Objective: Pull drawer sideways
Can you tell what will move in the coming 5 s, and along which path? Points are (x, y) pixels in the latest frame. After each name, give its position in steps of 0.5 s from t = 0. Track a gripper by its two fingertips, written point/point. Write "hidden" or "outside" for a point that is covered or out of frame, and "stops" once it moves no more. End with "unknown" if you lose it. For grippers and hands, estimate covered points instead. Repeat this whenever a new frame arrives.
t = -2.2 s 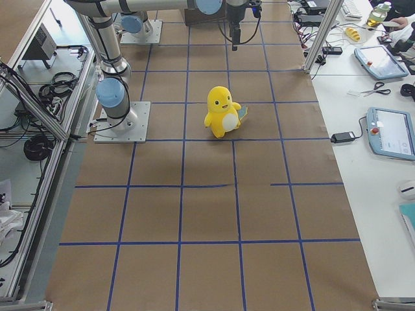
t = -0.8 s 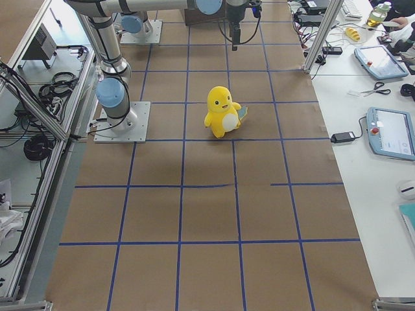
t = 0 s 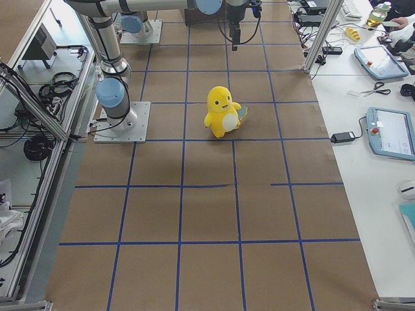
robot's left gripper: outside outside/(211, 2) outside/(207, 6) outside/(210, 6) outside/(212, 4) outside/(211, 5) outside/(209, 5) outside/(208, 6) outside/(207, 7) outside/(208, 5) outside/(209, 1)

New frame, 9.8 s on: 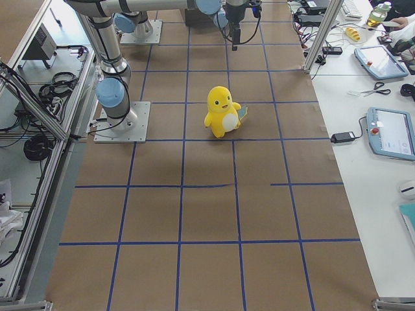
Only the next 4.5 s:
robot's left gripper: (213, 1)/(212, 5) (214, 2)/(213, 6) (214, 3)/(212, 7) (214, 3)/(212, 7) (214, 4)/(212, 8) (214, 2)/(211, 10) outside/(211, 12) outside/(208, 5) outside outside

